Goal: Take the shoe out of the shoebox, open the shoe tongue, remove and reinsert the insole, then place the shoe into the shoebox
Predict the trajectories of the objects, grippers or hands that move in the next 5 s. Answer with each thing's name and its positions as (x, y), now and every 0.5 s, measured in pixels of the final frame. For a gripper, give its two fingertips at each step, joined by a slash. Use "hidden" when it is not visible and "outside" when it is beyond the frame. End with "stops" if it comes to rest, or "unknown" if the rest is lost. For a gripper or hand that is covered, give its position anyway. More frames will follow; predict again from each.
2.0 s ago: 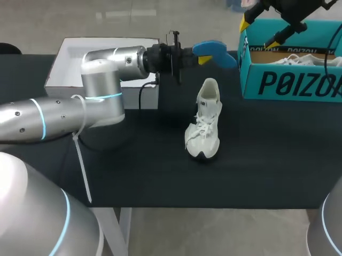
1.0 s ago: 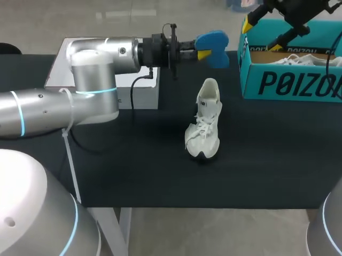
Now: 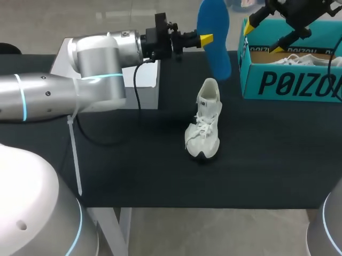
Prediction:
blue and black insole: (215, 37) (218, 35) (217, 33) (219, 33) (218, 38) (218, 43) (222, 46) (225, 51) stops
robot's left gripper: (212, 37)/(212, 37) (215, 33)/(216, 34) (215, 30)/(215, 30) (215, 29)/(215, 29) (214, 32)/(214, 31) (214, 33)/(214, 32) (217, 39)/(217, 38) (223, 42)/(223, 41) stops
robot's right gripper: (245, 34)/(267, 50) (244, 33)/(266, 49) (243, 33)/(265, 49) (242, 33)/(264, 49) (240, 29)/(266, 42) (235, 27)/(263, 38) (231, 26)/(261, 33) (212, 23)/(243, 28) (209, 22)/(241, 25) (213, 24)/(245, 24) (212, 24)/(243, 25)

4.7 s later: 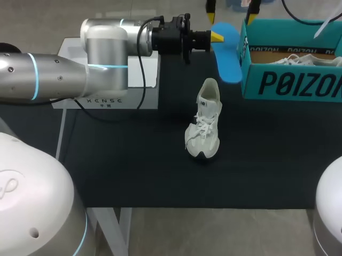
blue and black insole: (227, 52) (226, 51) (225, 49) (223, 47) (220, 47) (220, 46) (222, 43) (223, 39) (222, 38) (221, 35) (220, 33)
robot's left gripper: (223, 42)/(223, 40) (223, 42)/(223, 41) (222, 41)/(222, 40) (217, 36)/(217, 34) (216, 36)/(216, 35) (219, 38)/(219, 37) (223, 40)/(223, 40) (223, 40)/(223, 41) (216, 42)/(217, 43) (217, 40)/(217, 41) (215, 35)/(215, 37)
robot's right gripper: (213, 23)/(244, 24) (212, 24)/(243, 25) (212, 23)/(243, 24) (215, 29)/(247, 30) (223, 14)/(253, 22) (230, 21)/(257, 30) (230, 21)/(258, 31) (234, 14)/(260, 26) (242, 16)/(264, 32) (245, 20)/(266, 37) (246, 19)/(267, 37)

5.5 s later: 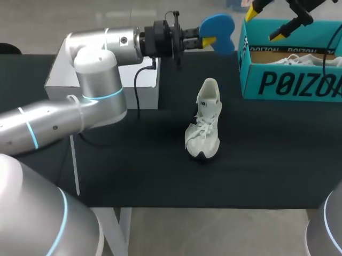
blue and black insole: (218, 33) (218, 36) (219, 39) (219, 44) (219, 42) (218, 38) (220, 38) (222, 39) (224, 39) (226, 40) (228, 37)
robot's left gripper: (216, 36)/(216, 38) (216, 43)/(216, 44) (216, 40)/(216, 41) (216, 41)/(216, 43) (214, 35)/(214, 37) (215, 39)/(215, 40) (213, 35)/(213, 36) (217, 36)/(217, 37) (220, 37)/(220, 39) (224, 38)/(224, 39) (224, 34)/(223, 42)
robot's right gripper: (247, 21)/(267, 38) (246, 20)/(266, 38) (247, 20)/(267, 38) (247, 20)/(267, 39) (248, 20)/(262, 38) (240, 24)/(259, 40) (241, 17)/(250, 40) (233, 32)/(233, 44) (230, 35)/(231, 45) (228, 38)/(229, 43) (230, 40)/(230, 41)

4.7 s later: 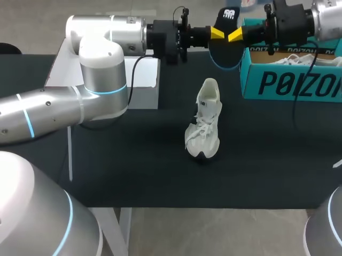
blue and black insole: (227, 40) (228, 35) (227, 31) (224, 29) (220, 27) (221, 29) (222, 32) (222, 35) (218, 45) (215, 51) (214, 57)
robot's left gripper: (223, 38)/(223, 39) (216, 31)/(214, 48) (187, 34)/(181, 61) (159, 45)/(153, 73) stops
robot's right gripper: (228, 40)/(229, 41) (232, 39)/(233, 40) (235, 27)/(235, 28) (232, 27)/(233, 27) (224, 30)/(225, 30) (223, 35)/(224, 35) (221, 44)/(222, 44) (223, 46)/(223, 47) (218, 57)/(218, 57) (216, 61)/(217, 61) (216, 67)/(216, 67)

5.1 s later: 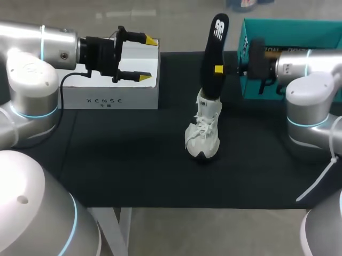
blue and black insole: (214, 58) (212, 72) (211, 87) (211, 90) (210, 92) (207, 102) (207, 103) (207, 108) (207, 113) (206, 113) (206, 119)
robot's right gripper: (215, 69)/(216, 69) (214, 82)/(214, 82) (211, 96)/(212, 96) (210, 94)/(215, 94) (212, 89)/(213, 88) (209, 105)/(209, 105) (209, 87)/(214, 87) (208, 96)/(209, 96) (209, 99)/(213, 99) (212, 90)/(213, 90) (211, 101)/(211, 101)

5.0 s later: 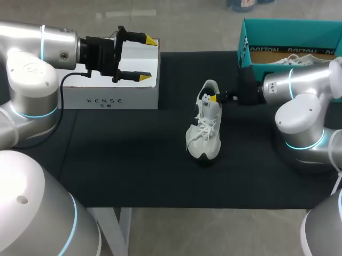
robot's right gripper: (211, 101)/(211, 101) (209, 103)/(211, 104) (204, 95)/(216, 95) (205, 95)/(214, 95) (207, 99)/(209, 99) (209, 98)/(209, 99) (206, 100)/(210, 100) (200, 97)/(214, 97) (199, 91)/(215, 91) (204, 84)/(223, 85) (202, 83)/(224, 84)

